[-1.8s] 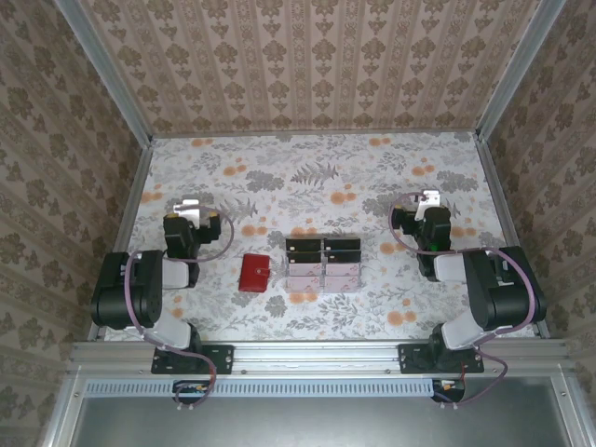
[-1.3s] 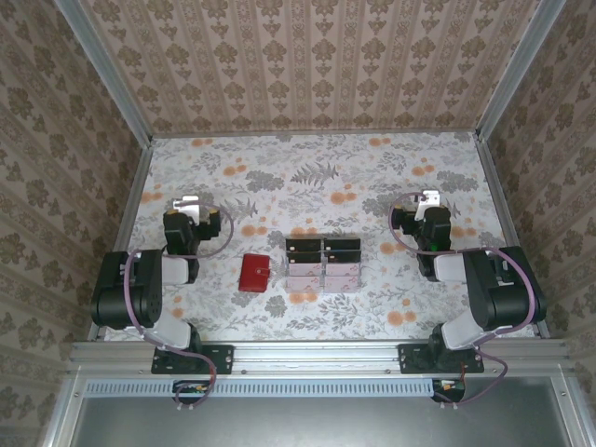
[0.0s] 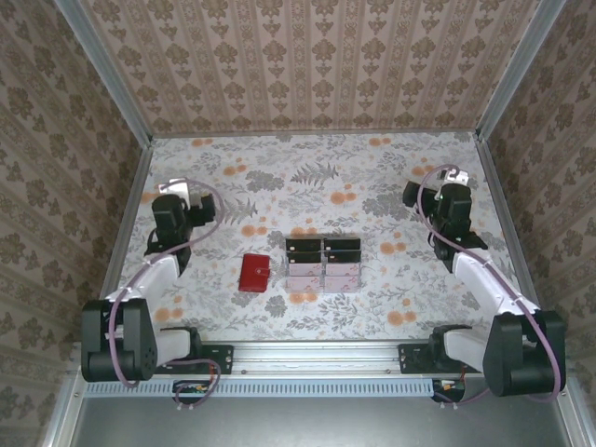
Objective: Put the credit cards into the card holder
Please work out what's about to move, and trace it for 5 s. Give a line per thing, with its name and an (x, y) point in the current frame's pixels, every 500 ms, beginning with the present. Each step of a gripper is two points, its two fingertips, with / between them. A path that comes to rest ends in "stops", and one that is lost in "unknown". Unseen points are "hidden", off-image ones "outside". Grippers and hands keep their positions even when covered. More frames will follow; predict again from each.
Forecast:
clear stand with black and pink cards: (323, 264) (323, 264) (323, 264) (325, 263) (328, 261) (339, 251) (347, 244) (352, 238) (350, 228) (349, 218) (348, 215)
robot's left gripper: (170, 200)/(204, 196) (222, 216)/(256, 218) (249, 242)/(282, 247) (250, 248)/(283, 252) (258, 242)/(290, 245) (280, 219)/(312, 223) (304, 198)/(334, 205) (275, 194)/(306, 197) (233, 218)/(265, 215) (229, 231)/(261, 227) (230, 243)/(261, 237)
robot's right gripper: (415, 184)/(447, 194) (379, 217)/(407, 220) (362, 266)/(389, 264) (360, 269)/(388, 265) (359, 263)/(388, 261) (363, 257)/(392, 259) (365, 255)/(395, 259) (356, 278)/(383, 279) (335, 291)/(363, 289) (321, 267)/(349, 267) (324, 246)/(356, 248)

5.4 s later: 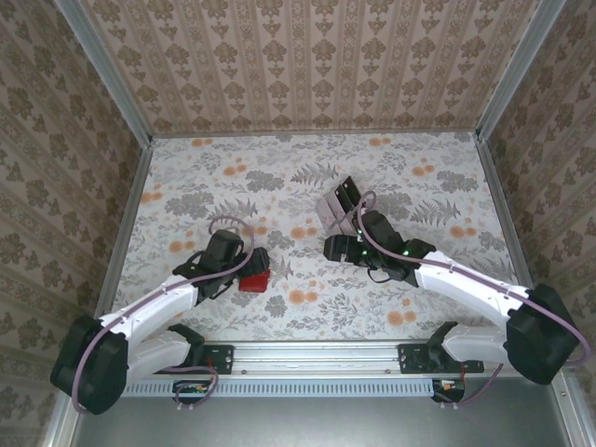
red card holder wallet: (254, 273) (269, 275) (278, 276) (282, 277) (283, 276) (283, 276) (285, 274) (287, 270) stops
robot's left gripper: (233, 264)/(262, 257) (256, 268)/(284, 263) (259, 259)/(288, 251) (209, 248)/(234, 229) (205, 254)/(228, 234) (206, 255)/(229, 235) (207, 255)/(230, 236) (228, 253)/(251, 237) (255, 257)/(277, 244) (272, 250)/(283, 244) (278, 247)/(279, 247)
robot's right gripper: (329, 247)/(356, 251) (323, 261)/(346, 263) (317, 262)/(339, 261) (283, 274)/(301, 269) (281, 277)/(298, 271) (285, 275)/(297, 270) (292, 272)/(293, 272) (294, 266)/(294, 266) (292, 267)/(293, 267) (291, 266)/(291, 265) (308, 264)/(309, 264)

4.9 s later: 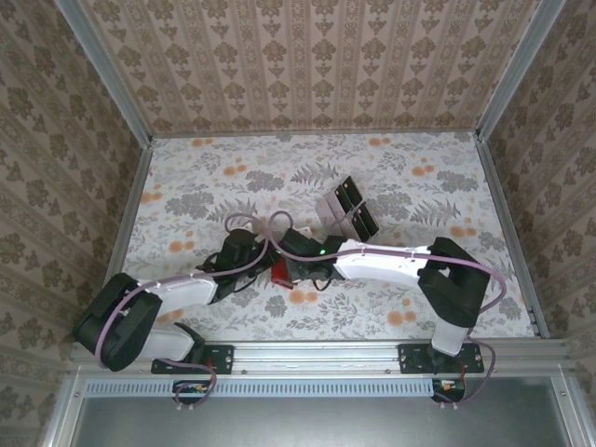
robot's left gripper: (279, 249)/(280, 248) (277, 242)/(278, 241) (277, 239)/(278, 238) (277, 238)/(278, 238) (272, 240)/(279, 236) (258, 249)/(276, 242) (257, 251)/(277, 245) (259, 254)/(278, 249) (244, 270)/(261, 264) (237, 277)/(256, 270) (238, 264)/(260, 259)
robot's right gripper: (299, 265)/(300, 265) (301, 261)/(315, 260) (302, 259)/(316, 260) (299, 258)/(307, 259) (303, 259)/(304, 259) (297, 251)/(297, 251) (296, 253)/(297, 253) (297, 252)/(298, 253) (314, 270)/(319, 270) (315, 262)/(330, 264) (298, 259)/(312, 260)

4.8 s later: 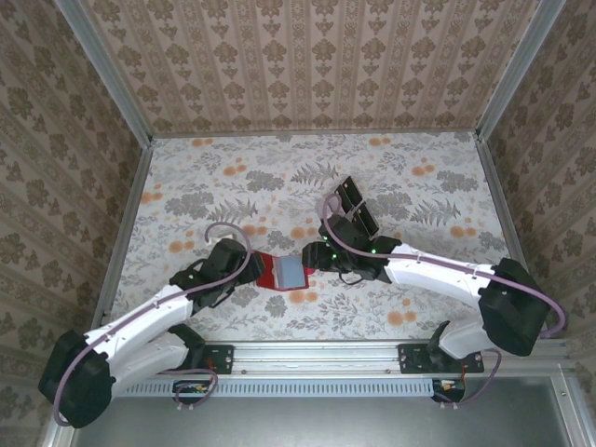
robot's left gripper: (235, 269)/(257, 262) (237, 270)/(258, 265) (240, 277)/(249, 275) (239, 275)/(248, 273) (239, 274)/(250, 272) (239, 274)/(250, 272) (240, 273)/(250, 271) (240, 272)/(252, 270) (236, 257)/(254, 254) (244, 279)/(260, 277) (254, 275)/(269, 273)
robot's right gripper: (306, 257)/(320, 258) (292, 262)/(305, 263) (286, 266)/(299, 266) (282, 266)/(296, 267) (272, 264)/(286, 266) (277, 259)/(292, 260) (283, 262)/(299, 263) (276, 263)/(291, 264) (272, 261)/(287, 264) (269, 260)/(283, 264) (268, 259)/(282, 264)

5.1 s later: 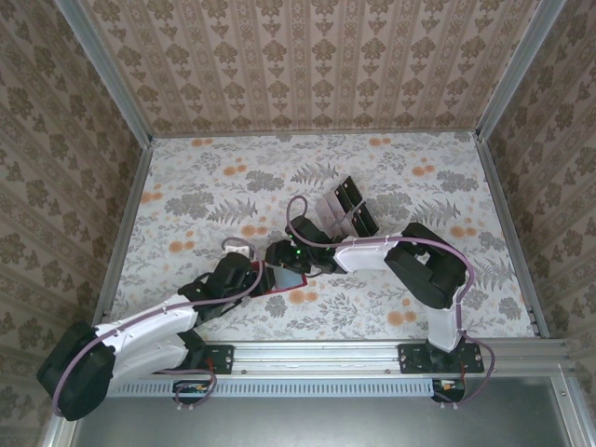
red card holder wallet: (277, 275) (277, 275) (279, 273) (280, 272) (278, 273) (279, 272) (281, 269) (281, 268) (280, 267) (282, 263) (285, 260)
robot's left gripper: (255, 274)/(271, 273) (260, 277)/(276, 276) (261, 275)/(273, 275) (262, 273)/(275, 273) (256, 276)/(273, 276) (258, 275)/(272, 274) (261, 272)/(275, 272) (258, 274)/(278, 274) (257, 273)/(278, 273) (262, 268)/(280, 268) (265, 265)/(282, 265)
robot's right gripper: (268, 259)/(282, 264) (267, 258)/(281, 263) (274, 257)/(288, 262) (277, 254)/(292, 259) (270, 260)/(285, 264) (267, 260)/(282, 265) (275, 246)/(290, 251) (277, 257)/(292, 262) (271, 258)/(285, 263) (275, 250)/(289, 255) (283, 239)/(298, 245)

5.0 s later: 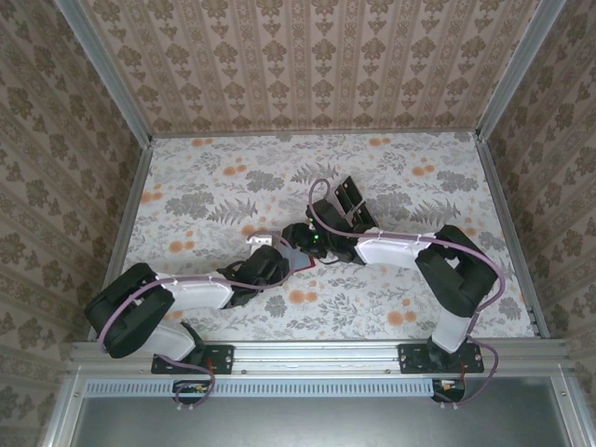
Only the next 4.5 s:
red card holder wallet: (285, 260) (285, 260) (284, 261) (277, 264) (274, 267) (271, 265) (266, 259) stops
robot's left gripper: (265, 265)/(282, 265) (265, 265)/(282, 265) (265, 265)/(282, 265) (254, 272)/(278, 273) (222, 273)/(250, 267) (213, 282)/(244, 273) (213, 274)/(242, 263) (214, 267)/(242, 255) (211, 251)/(240, 240) (215, 253)/(243, 242)
robot's right gripper: (283, 239)/(298, 245) (283, 248)/(298, 253) (278, 250)/(292, 255) (274, 252)/(288, 257) (247, 256)/(262, 259) (243, 263)/(258, 266) (234, 251)/(249, 256) (264, 204)/(280, 209) (324, 216)/(340, 214) (336, 233)/(347, 230)

